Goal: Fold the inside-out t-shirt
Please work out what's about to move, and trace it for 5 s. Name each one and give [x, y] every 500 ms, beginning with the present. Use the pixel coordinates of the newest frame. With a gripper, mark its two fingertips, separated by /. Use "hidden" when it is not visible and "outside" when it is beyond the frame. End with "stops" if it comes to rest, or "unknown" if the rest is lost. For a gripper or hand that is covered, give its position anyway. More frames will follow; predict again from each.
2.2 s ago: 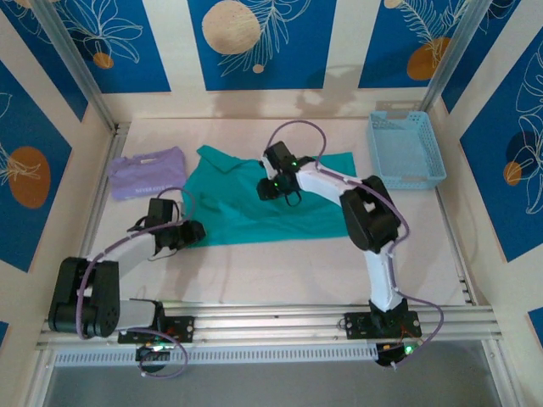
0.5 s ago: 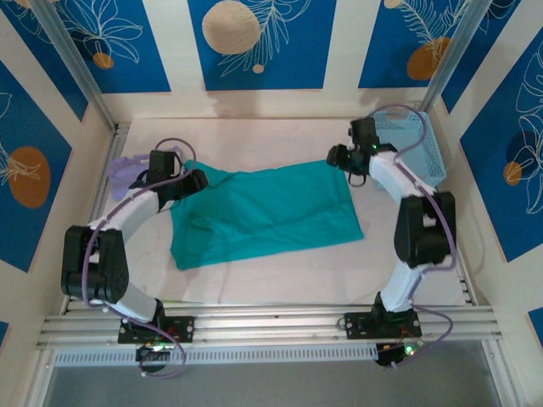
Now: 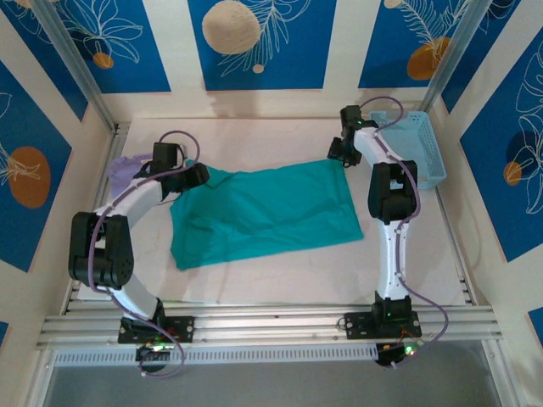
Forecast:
teal t-shirt: [264, 212] [264, 212] [264, 212] [264, 212] [264, 212] [268, 210] [276, 208] stops
robot's left gripper: [191, 180]/[205, 175] [184, 186]/[198, 180] [194, 188]/[207, 182] [194, 190]/[207, 185] [191, 185]/[205, 180] [191, 187]/[205, 182] [195, 177]/[209, 173] [202, 157]/[215, 153] [203, 158]/[213, 155] [205, 156]/[209, 155] [206, 152]/[206, 152]
robot's right gripper: [333, 157]/[346, 160] [336, 158]/[340, 159] [344, 164]/[345, 164] [347, 160]/[355, 161] [330, 158]/[341, 159] [340, 161]/[341, 161] [354, 165]/[355, 165] [347, 162]/[348, 162] [346, 162]/[347, 162] stops

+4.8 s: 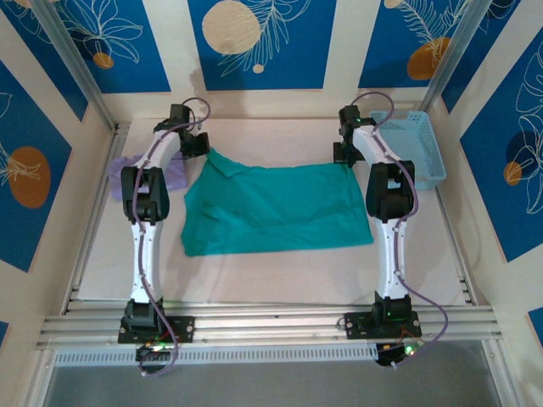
teal t-shirt: [276, 207] [275, 212] [275, 216] [277, 220] stops
robot's left gripper: [207, 151]/[208, 151] [197, 149]/[197, 149] [193, 183]/[193, 183] [195, 217]/[195, 217] [198, 223]/[198, 223] [200, 222]/[200, 222] [202, 216]/[202, 216] [203, 215]/[203, 215] [203, 215]/[203, 215] [203, 218]/[204, 218] [199, 234]/[199, 234]
robot's right gripper: [345, 161]/[346, 161] [349, 152]/[349, 152] [363, 176]/[364, 176] [364, 203]/[366, 203] [289, 202]/[304, 197] [229, 244]/[242, 239] [216, 232]/[231, 227] [217, 228]/[232, 226] [215, 225]/[227, 225] [228, 226]/[231, 226] [239, 234]/[240, 234]

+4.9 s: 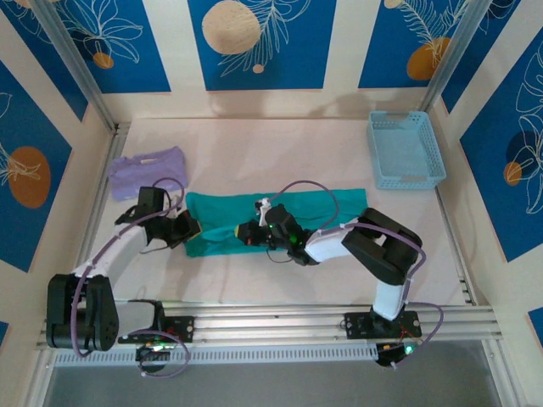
teal t-shirt: [278, 221] [277, 221] [277, 221] [277, 222] [279, 221] [270, 217] [239, 210] [231, 209] [238, 210] [240, 210] [249, 207]
robot's left gripper: [199, 231]/[200, 230] [181, 238]/[194, 229] [176, 225]/[198, 216] [188, 224]/[210, 218] [209, 221]/[214, 220] [207, 212]/[207, 212] [162, 173]/[162, 173] [243, 193]/[251, 196] [240, 205]/[258, 208] [215, 185]/[231, 181] [208, 206]/[223, 203]
robot's right gripper: [237, 229]/[237, 229] [249, 240]/[257, 240] [233, 235]/[238, 233] [239, 237]/[245, 235] [243, 232]/[250, 230] [276, 215]/[285, 213] [313, 203]/[324, 203] [321, 205]/[332, 205] [300, 210]/[313, 211] [256, 233]/[266, 232] [281, 208]/[291, 210]

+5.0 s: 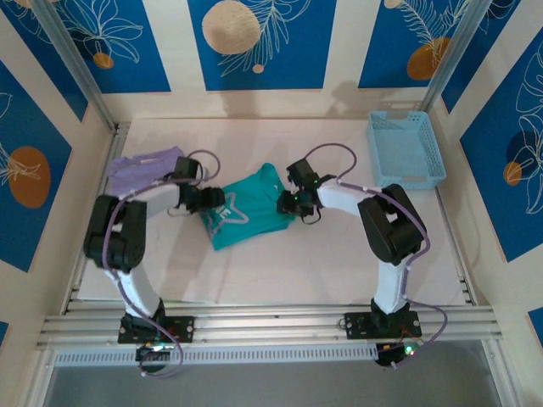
teal t-shirt: [249, 207] [259, 224] [259, 224] [260, 222] [265, 212] [269, 203] [273, 197] [274, 196] [275, 196] [277, 193] [278, 191]
robot's left gripper: [208, 205]/[223, 201] [224, 226]/[245, 225] [228, 182]/[247, 181] [245, 186]/[255, 186] [250, 185]/[250, 185] [250, 177]/[251, 177] [254, 124]/[254, 124] [253, 165]/[253, 165] [254, 182]/[254, 182] [260, 169]/[263, 169] [242, 170]/[255, 167]
robot's right gripper: [281, 209]/[290, 210] [288, 183]/[303, 183] [289, 199]/[306, 201] [284, 198]/[293, 200] [286, 190]/[287, 191] [291, 178]/[292, 179] [298, 125]/[299, 125] [293, 163]/[294, 163] [295, 190]/[296, 190] [303, 180]/[304, 181] [311, 176]/[323, 178]

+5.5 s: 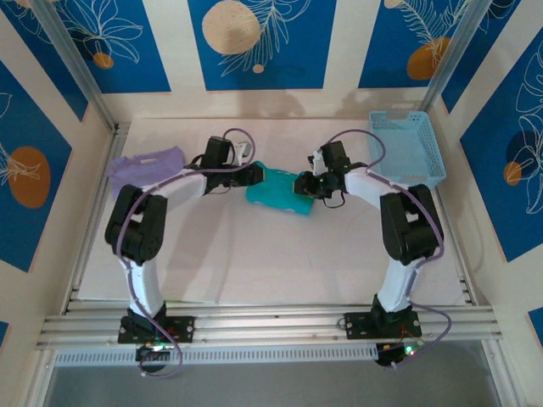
teal t-shirt: [280, 188] [282, 189] [284, 190] [292, 192] [284, 184] [235, 164] [182, 143] [163, 153] [148, 162] [143, 165] [143, 165]
robot's left gripper: [256, 177]/[263, 176] [252, 174]/[265, 174] [251, 183]/[268, 183] [272, 192]/[279, 193] [274, 182]/[275, 182] [230, 156]/[231, 156] [175, 134]/[176, 134] [152, 133]/[154, 133] [119, 168]/[140, 168] [87, 156]/[119, 147] [122, 205]/[151, 192]
robot's right gripper: [295, 189]/[302, 191] [305, 189]/[314, 192] [303, 192]/[315, 194] [307, 193]/[319, 195] [321, 186]/[333, 188] [323, 185]/[335, 187] [321, 182]/[333, 183] [320, 181]/[332, 183] [320, 182]/[332, 184] [326, 186]/[342, 187] [349, 193]/[380, 197]

